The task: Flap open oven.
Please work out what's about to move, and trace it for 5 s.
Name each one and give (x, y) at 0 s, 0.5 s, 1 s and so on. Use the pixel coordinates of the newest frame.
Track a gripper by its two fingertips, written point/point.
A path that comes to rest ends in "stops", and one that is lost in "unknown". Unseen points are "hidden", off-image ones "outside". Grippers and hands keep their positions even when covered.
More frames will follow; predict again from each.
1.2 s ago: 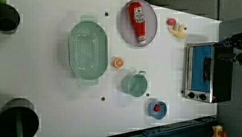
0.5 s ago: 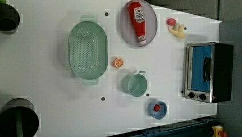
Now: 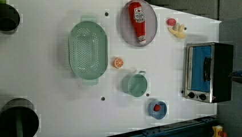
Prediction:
blue toaster oven door: (200, 69) (200, 69) (200, 69) (200, 69) (200, 69) (200, 69) (200, 69) (199, 69) (196, 69) (189, 68) (184, 68)
robot gripper: (230, 75)/(231, 78) (220, 80)/(222, 82) (219, 78)/(220, 80) (218, 76)/(219, 78) (216, 74)/(216, 75) (209, 72)/(209, 74) (205, 70)/(206, 72) (200, 69)/(201, 72) (193, 69)/(193, 71) (181, 69)/(181, 71) (171, 68)/(172, 71)

